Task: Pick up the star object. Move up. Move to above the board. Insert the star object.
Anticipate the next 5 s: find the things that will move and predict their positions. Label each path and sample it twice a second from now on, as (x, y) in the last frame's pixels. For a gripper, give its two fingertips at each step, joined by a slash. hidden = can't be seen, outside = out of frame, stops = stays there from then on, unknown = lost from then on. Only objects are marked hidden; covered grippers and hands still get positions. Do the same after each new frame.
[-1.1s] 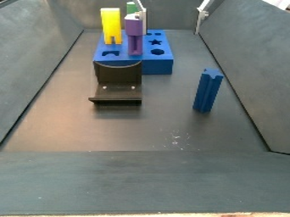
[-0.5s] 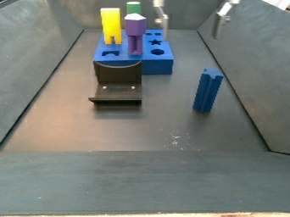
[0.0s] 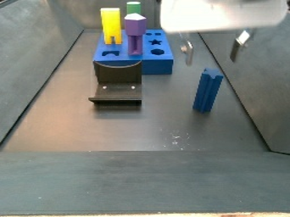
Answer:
dark blue star peg: (208, 90) (208, 90) (209, 90) (212, 90) (213, 89) (215, 84) (218, 72) (225, 57) (235, 32) (244, 7) hidden
gripper: (191, 64)/(230, 61) (193, 80)/(230, 76) (193, 84)/(229, 81) (202, 83)/(218, 82) (205, 84)/(222, 82) (205, 81)/(221, 80) (210, 64)/(228, 63) (218, 44)/(236, 44) (230, 12)/(249, 12) outside outside

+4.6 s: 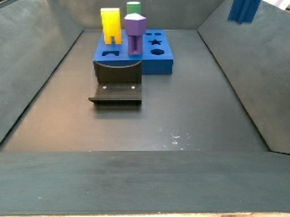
dark blue star peg: (246, 2) hidden hidden hidden hidden (157, 2) (156, 10) (154, 20) (154, 25) (155, 26) (156, 27)
gripper: outside outside outside outside outside outside (148, 4)/(161, 4) (146, 13)/(159, 13) (148, 19)/(160, 19) stops

